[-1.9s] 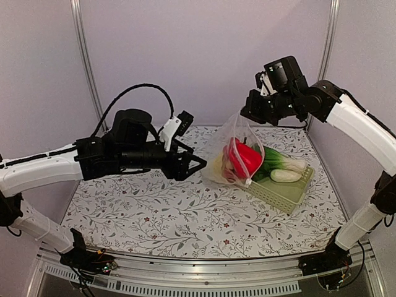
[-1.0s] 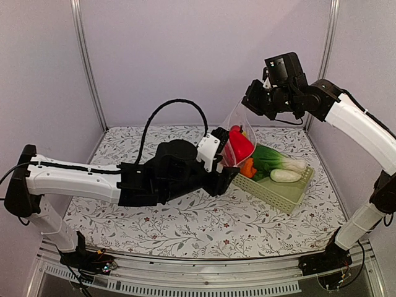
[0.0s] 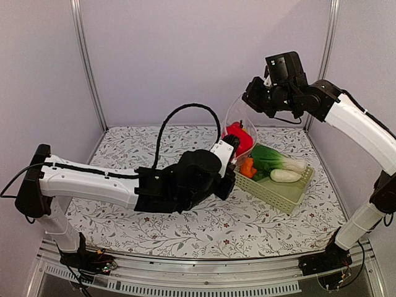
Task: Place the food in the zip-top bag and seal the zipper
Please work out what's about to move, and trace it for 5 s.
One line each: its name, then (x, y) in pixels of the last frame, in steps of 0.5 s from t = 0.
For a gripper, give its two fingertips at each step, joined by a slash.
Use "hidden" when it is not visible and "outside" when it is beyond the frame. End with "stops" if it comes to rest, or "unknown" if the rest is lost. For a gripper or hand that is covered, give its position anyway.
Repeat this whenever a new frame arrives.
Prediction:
clear zip-top bag: (238, 135) (235, 141) (216, 160) (207, 174) (204, 175) (198, 176) (195, 178) (196, 180) (197, 181) (196, 182) (201, 173)
red bell pepper: (238, 139) (237, 141) (231, 146) (230, 159) (228, 166) (221, 161) (218, 157) (220, 160) stops
bunch of small red fruits: hidden hidden hidden (214, 177) (207, 183) (204, 180) (203, 179) (204, 182) (205, 182) (203, 186) (206, 182)
yellow cabbage: hidden hidden hidden (187, 189) (184, 190) (181, 195) (180, 198) (180, 199) (181, 201) (179, 200) (184, 190)
robot's left gripper: (230, 165)/(234, 167) (227, 162)/(227, 162) (188, 111)/(188, 111) (193, 153)/(193, 153) (187, 146)/(187, 146) (186, 146)/(186, 146) (183, 145)/(183, 145) (184, 149)/(184, 149) stops
robot's right gripper: (245, 97)/(245, 97) (244, 101)/(244, 101) (242, 117)/(244, 118) (241, 131)/(253, 134) (242, 147)/(259, 146) (246, 159)/(261, 156) (238, 150)/(256, 147) (238, 144)/(254, 142) (229, 143)/(243, 141) (233, 154)/(244, 153) (237, 158)/(237, 158)

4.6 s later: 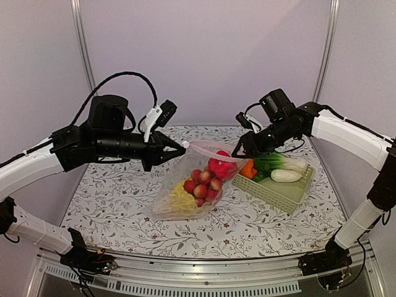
clear zip-top bag: (196, 182) (203, 170) (224, 146) (216, 160) (209, 174) (203, 171) (198, 175) (194, 175) (193, 176) (191, 175) (189, 177)
red bell pepper: (223, 165) (222, 160) (230, 144) (225, 157) (221, 171) (216, 171) (217, 173) (214, 159) (214, 158) (209, 155) (206, 153)
bunch of small red fruits: (203, 187) (207, 180) (232, 164) (221, 175) (210, 187) (202, 184) (200, 187) (202, 177) (202, 178) (200, 174) (199, 173)
yellow cabbage: (178, 200) (186, 187) (208, 164) (200, 177) (192, 189) (185, 187) (178, 193) (181, 196) stops
robot's left gripper: (184, 151)/(184, 151) (179, 146)/(179, 146) (179, 137)/(179, 137) (185, 141)/(185, 141) (185, 148)/(185, 148) (175, 131)/(175, 131) (185, 143)/(185, 143) (188, 148)/(188, 148) (183, 145)/(183, 145) stops
robot's right gripper: (234, 156)/(242, 156) (238, 155)/(238, 155) (242, 130)/(242, 130) (232, 141)/(232, 141) (235, 154)/(235, 154) (241, 139)/(241, 139) (244, 154)/(251, 153) (258, 126)/(278, 126) (269, 137)/(289, 140) (261, 157)/(274, 159) (247, 165)/(259, 167)

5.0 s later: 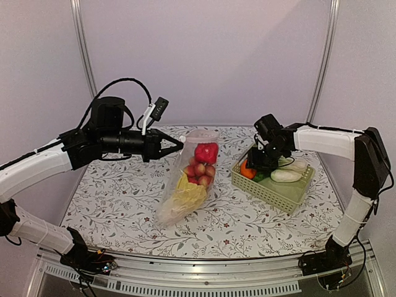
clear zip-top bag: (189, 177) (189, 177) (189, 177) (190, 177) (197, 181) (204, 185) (206, 188) (205, 190) (208, 188) stops
red bell pepper: (206, 153) (206, 153) (206, 154) (208, 152) (217, 158) (226, 165) (228, 169) (228, 173) (231, 185) (236, 184) (235, 185)
bunch of small red fruits: (199, 173) (199, 173) (199, 174) (200, 172) (208, 178) (215, 184) (216, 187) (214, 191) (211, 197) stops
yellow cabbage: (183, 199) (183, 199) (183, 199) (183, 197) (188, 201) (192, 205) (191, 207) (189, 207) (189, 204) stops
orange fruit: (248, 168) (248, 168) (249, 166) (258, 150) (263, 141) (261, 133) (233, 133) (226, 147) (221, 165) (213, 174) (209, 177)
white radish: (285, 175) (285, 175) (284, 176) (274, 175) (265, 177) (258, 179) stops
green and white bok choy: (277, 160) (277, 160) (277, 161) (277, 168) stops
robot's left gripper: (182, 146)/(182, 146) (182, 146)/(182, 146) (182, 146)/(182, 146) (183, 145)/(183, 145) (196, 151)/(196, 151) (199, 155)/(199, 155) (201, 159)/(201, 159) stops
robot's right gripper: (247, 166)/(260, 168) (244, 166)/(255, 168) (244, 166)/(252, 167) (254, 151)/(261, 152) (264, 131)/(271, 133) (261, 134)/(267, 136) (235, 130)/(238, 133) (231, 147)/(234, 149) (229, 163)/(230, 166) (215, 166)/(219, 170) (218, 164)/(225, 167)

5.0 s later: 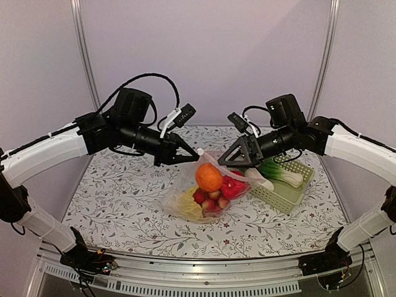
clear zip-top bag: (207, 187) (204, 188) (204, 194) (208, 200) (209, 202) (210, 203) (212, 204) (212, 204) (215, 201) (221, 197) (218, 193)
red bell pepper: (235, 185) (231, 176) (234, 180) (237, 186) (239, 187) (240, 189) (242, 193) (242, 193) (243, 192) (246, 192) (242, 189)
bunch of small red fruits: (211, 200) (213, 195) (216, 200) (220, 205) (221, 206) (221, 209) (221, 212) (222, 212) (222, 210) (222, 209) (219, 205)
yellow cabbage: (188, 204) (188, 206) (188, 213) (190, 217) (192, 219) (192, 221) (193, 221) (193, 221) (194, 218) (196, 213) (196, 210)
orange fruit: (209, 177) (208, 175) (211, 180) (215, 185) (216, 187) (217, 189) (217, 191) (217, 191) (217, 189) (216, 187) (203, 185)
robot's left gripper: (198, 158)/(198, 158) (197, 160)/(197, 160) (201, 165)/(201, 165) (205, 169)/(205, 169) (206, 169)/(206, 169) (205, 171)/(205, 171) (204, 172)/(204, 172) (204, 170)/(204, 170) (202, 167)/(202, 167) (199, 164)/(199, 164) (193, 156)/(193, 156)
robot's right gripper: (220, 163)/(227, 165) (233, 156)/(239, 147) (216, 165)/(219, 153) (208, 168)/(209, 158) (206, 165)/(205, 158) (205, 166)/(205, 163) (205, 166)/(205, 165) (207, 165)/(207, 164) (210, 164)/(210, 163) (217, 164)/(217, 163) (222, 163)/(222, 162)

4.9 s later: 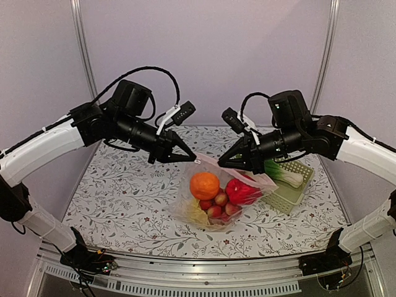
clear zip-top bag: (218, 194) (218, 189) (218, 185) (217, 184) (196, 177) (198, 183) (199, 179) (198, 180) (196, 180) (217, 188) (222, 194)
red bell pepper: (243, 190) (240, 186) (238, 183) (237, 182) (216, 181) (216, 189) (219, 185) (220, 183) (217, 182) (227, 179) (224, 183)
bunch of small red fruits: (220, 205) (218, 202) (218, 199) (218, 198) (194, 188) (194, 196) (197, 191) (197, 193) (196, 191) (227, 201) (233, 207)
yellow cabbage: (196, 210) (197, 207) (197, 204) (197, 202) (175, 188) (177, 194) (179, 189) (180, 193) (178, 191) (211, 203) (217, 210)
orange fruit: (204, 186) (201, 180) (200, 176) (199, 175) (186, 166) (187, 170) (189, 168) (188, 169) (187, 168) (200, 177) (198, 185)
robot's left gripper: (194, 157)/(194, 157) (189, 149)/(189, 149) (186, 146)/(186, 146) (183, 146)/(183, 146) (183, 141)/(183, 141) (183, 141)/(183, 141) (183, 141)/(183, 141) (182, 142)/(182, 142) (182, 142)/(182, 142) (172, 126)/(181, 141) (201, 137)/(203, 159)
robot's right gripper: (221, 163)/(221, 162) (227, 162)/(227, 161) (231, 162)/(231, 161) (233, 162)/(233, 161) (230, 172)/(242, 158) (234, 181)/(246, 167) (233, 178)/(245, 164) (230, 188)/(239, 177) (231, 189)/(233, 187) (237, 170)/(237, 170) (234, 179)/(234, 179)

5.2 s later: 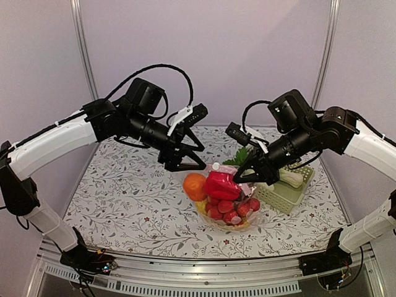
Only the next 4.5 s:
clear zip-top bag: (222, 196) (222, 196) (223, 196) (220, 193) (215, 191) stops
red bell pepper: (222, 186) (222, 186) (223, 186) (227, 184) (227, 181) stops
bunch of small red fruits: (232, 209) (232, 209) (233, 208) (231, 205) (226, 202) (224, 201) (224, 202) stops
orange fruit: (196, 187) (196, 187) (196, 189) (195, 189) (191, 190) stops
robot's left gripper: (203, 150)/(205, 167) (206, 164)/(206, 172) (207, 171)/(207, 171) (208, 169)/(208, 169) (207, 167)/(207, 167) (206, 167)/(206, 167) (206, 168)/(206, 168) (206, 166)/(206, 166) (207, 164)/(207, 164) (206, 162)/(206, 162)
robot's right gripper: (234, 180)/(234, 180) (234, 180)/(234, 180) (236, 180)/(239, 170) (232, 160)/(240, 146) (229, 168)/(237, 155) (217, 167)/(220, 159) (214, 162)/(215, 162) (216, 162)/(216, 161) (221, 159)/(222, 158) (223, 158)/(223, 158)

